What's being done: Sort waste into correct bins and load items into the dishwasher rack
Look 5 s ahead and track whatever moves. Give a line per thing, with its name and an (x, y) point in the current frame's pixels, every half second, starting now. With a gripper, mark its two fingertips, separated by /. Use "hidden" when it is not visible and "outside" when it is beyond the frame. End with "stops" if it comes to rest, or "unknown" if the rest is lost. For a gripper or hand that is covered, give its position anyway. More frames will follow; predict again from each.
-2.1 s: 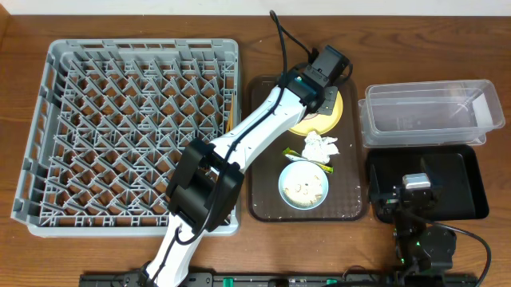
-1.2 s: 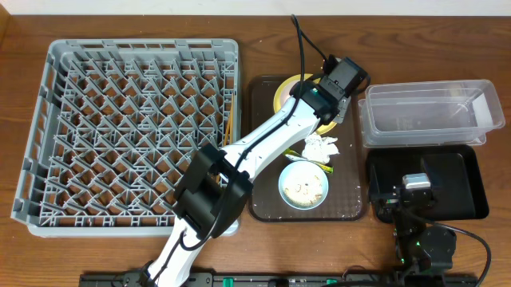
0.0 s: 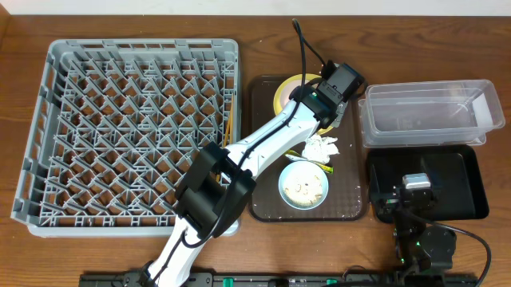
white cup: hidden hidden hidden (254, 76) (244, 83) (232, 92) (220, 100) stops
robot's left gripper: (323, 102)/(327, 103) (322, 100)/(322, 101) (288, 37)/(289, 37) (246, 53)/(247, 53) (235, 62)/(235, 61) (219, 68)/(220, 67) (206, 84)/(209, 78) (195, 83)/(208, 66) (210, 61)/(216, 59) (299, 78)/(313, 81) (317, 98)/(329, 101)

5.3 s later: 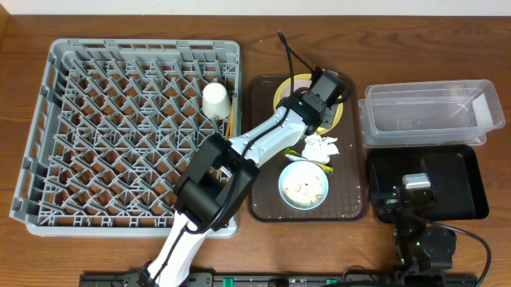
pale pink bowl: (303, 99) (291, 95) (243, 110) (200, 128) (204, 130) (206, 128) (210, 129) (215, 129) (210, 131) (207, 132) hidden
robot's left gripper: (315, 103)/(326, 107) (314, 106)/(315, 106) (240, 122)/(241, 122) (189, 113)/(189, 113) (194, 115)/(194, 114) (195, 112)/(194, 111) (208, 112)/(208, 111) (207, 111)/(207, 111) (188, 108)/(193, 92) (175, 88)/(189, 80) (248, 95)/(273, 95)

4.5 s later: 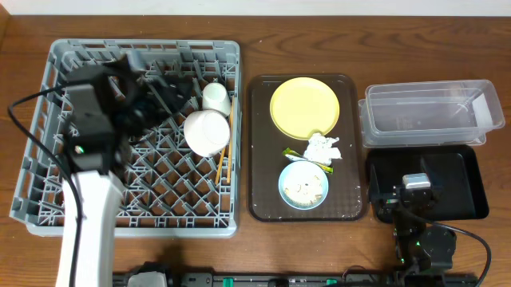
robot's left gripper: (179, 88)/(194, 81) (251, 93)/(276, 95) (262, 106)/(285, 109) (261, 106)/(288, 109) (186, 90)/(225, 84) (66, 187)/(111, 162) (79, 198)/(121, 174) (77, 193)/(120, 169) (78, 196)/(120, 172) (76, 200)/(122, 174) (75, 201)/(122, 173)
robot's right gripper: (373, 165)/(419, 161) (373, 166)/(419, 161) (373, 165)/(419, 161) (373, 165)/(419, 161) (373, 165)/(419, 161) (359, 169)/(402, 157) (388, 90)/(438, 83) (321, 59)/(331, 61) (259, 169)/(275, 161) (282, 204)/(298, 195) (281, 205)/(292, 200)

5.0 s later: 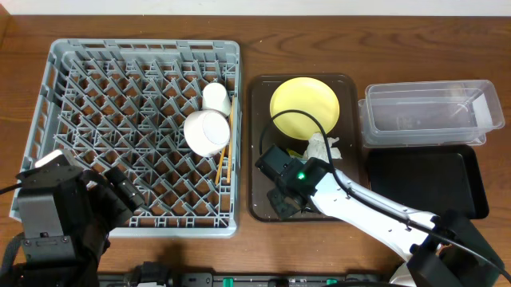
light blue bowl: hidden hidden (324, 168) (383, 127) (430, 147) (402, 175) (415, 171) (418, 170) (402, 172) stops
rice and food scraps: hidden hidden hidden (381, 133) (430, 153) (406, 182) (420, 184) (425, 185) (408, 182) stops
robot's right gripper: (281, 205)/(292, 200) (291, 200)/(291, 200) (292, 176)/(292, 176) (360, 112)/(360, 112) (412, 137)/(412, 137) (389, 164)/(389, 164) (409, 162)/(409, 162) (438, 155)/(438, 155) (433, 160)/(432, 163) (404, 151)/(411, 158) (371, 161)/(385, 163)

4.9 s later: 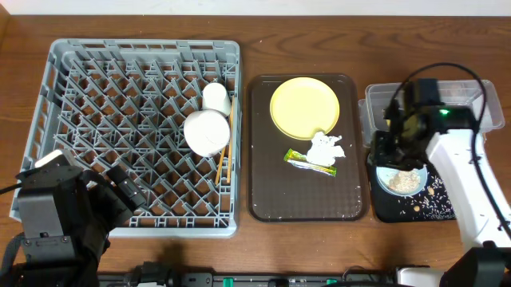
light blue bowl: (402, 172) (402, 172) (402, 172) (403, 176) (406, 180) (408, 185) (420, 179) (430, 171) (432, 165) (431, 160) (430, 157)
rice and food scraps: (408, 182) (408, 182) (408, 182) (408, 185) (409, 189) (410, 192) (422, 190) (431, 190) (430, 193) (426, 196) (423, 196)
robot's right gripper: (371, 159)/(384, 162) (373, 166)/(386, 168) (372, 174)/(382, 176) (378, 180)/(382, 180) (380, 178)/(384, 179) (383, 176)/(383, 176) (396, 169)/(396, 169) (421, 160)/(421, 160) (435, 156)/(435, 156) (442, 154)/(442, 154) (443, 154)/(443, 154)

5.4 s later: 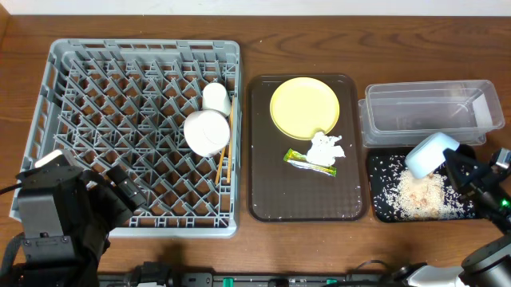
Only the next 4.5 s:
light blue bowl: (431, 155) (430, 155) (422, 163) (401, 162) (349, 156) (301, 177) (280, 182) stops
robot's right gripper: (446, 151)/(446, 151) (447, 151)/(447, 151) (439, 157)/(439, 157) (412, 157)/(412, 157) (347, 152)/(347, 152) (275, 186)/(275, 186) (268, 187)/(268, 187) (266, 186)/(277, 181) (310, 156)/(326, 152) (311, 156)/(331, 153)

